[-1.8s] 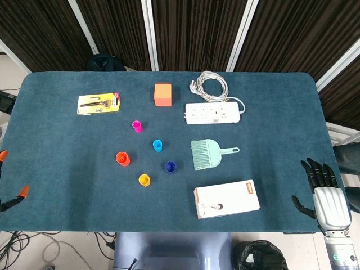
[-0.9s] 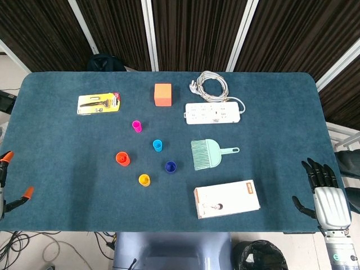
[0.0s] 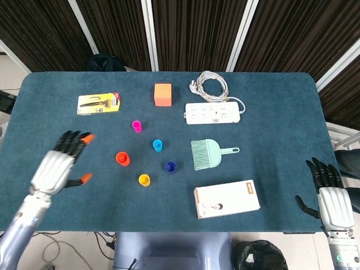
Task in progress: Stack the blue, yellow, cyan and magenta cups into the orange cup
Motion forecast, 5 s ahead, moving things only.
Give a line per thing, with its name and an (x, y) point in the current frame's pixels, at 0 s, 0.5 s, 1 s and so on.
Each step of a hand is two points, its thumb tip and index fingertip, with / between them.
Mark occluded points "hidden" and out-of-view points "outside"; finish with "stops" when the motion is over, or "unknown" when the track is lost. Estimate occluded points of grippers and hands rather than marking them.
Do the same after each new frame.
dark blue cup: (170, 167) (170, 167) (170, 167) (170, 167) (170, 167) (170, 167) (171, 167) (165, 159) (143, 151) (125, 150) (121, 152)
left robot hand: (91, 174)/(93, 135) (137, 174)/(151, 143) (157, 177)/(174, 152) (160, 178)/(175, 156) (163, 177)/(176, 157) (165, 176)/(177, 160) (167, 174)/(176, 161) (162, 165)/(171, 151) (138, 159)/(147, 143) (121, 158)/(129, 142) (118, 159)/(125, 144)

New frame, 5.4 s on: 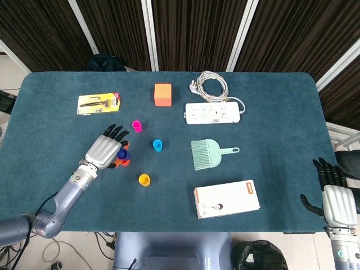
yellow cup: (145, 180) (145, 180) (145, 180) (145, 180) (145, 180) (145, 180) (145, 180) (145, 181) (144, 175) (128, 161) (116, 154)
left robot hand: (119, 161)/(127, 147) (117, 161)/(126, 145) (119, 163)/(130, 142) (128, 173)/(141, 151) (134, 183)/(148, 163) (138, 189)/(152, 171) (140, 188)/(152, 173) (141, 186)/(151, 175) (140, 180)/(149, 168) (124, 167)/(133, 154) (113, 160)/(120, 147)

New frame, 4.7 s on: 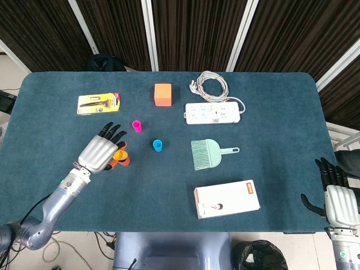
left robot hand: (116, 161)/(124, 147) (110, 160)/(117, 146) (115, 161)/(122, 148) (116, 163)/(124, 150) (119, 163)/(130, 144) (132, 156)/(143, 133) (145, 151)/(157, 130) (153, 152)/(164, 134) (155, 152)/(165, 137) (156, 152)/(165, 139) (154, 150)/(162, 138)
right robot hand: (302, 195)/(316, 160) (303, 194)/(317, 160) (301, 194)/(314, 160) (303, 194)/(317, 159) (304, 194)/(318, 159) (306, 192)/(321, 158) (313, 190)/(330, 157) (317, 189)/(335, 156) (320, 189)/(337, 156) stops

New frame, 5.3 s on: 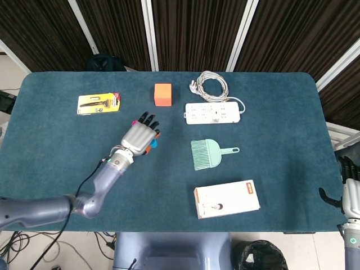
cyan cup: (152, 142) (128, 148) (125, 153) (122, 154) (121, 155) stops
left robot hand: (150, 147)/(158, 136) (124, 154)/(133, 141) (121, 158)/(130, 145) (119, 159)/(127, 147) (117, 159)/(125, 146) (117, 159)/(127, 141) (121, 151)/(131, 127) (128, 138)/(136, 115) (132, 135)/(139, 116) (134, 133)/(139, 118) (134, 132)/(139, 120)

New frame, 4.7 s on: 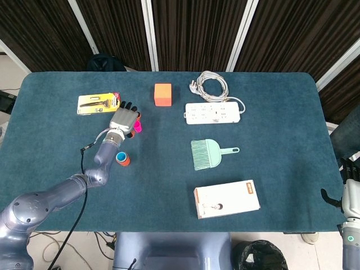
magenta cup: (137, 126) (137, 127) (135, 127) (118, 136) (110, 145) (113, 152) (117, 153) (120, 155) stops
left robot hand: (134, 132)/(139, 119) (134, 131)/(138, 120) (133, 131)/(137, 120) (115, 140)/(120, 128) (106, 150)/(111, 137) (109, 156)/(114, 145) (112, 158)/(118, 147) (114, 159)/(122, 144) (113, 158)/(123, 136) (88, 162)/(93, 133) (54, 171)/(52, 137)
right robot hand: (322, 190)/(341, 159) (323, 190)/(343, 159) (323, 190)/(343, 159) (322, 189)/(341, 158) (322, 189)/(341, 158) (323, 189)/(344, 158) (325, 189)/(346, 157) (326, 189)/(347, 157) (324, 189)/(344, 157) (318, 190)/(337, 157) (313, 191)/(330, 157)

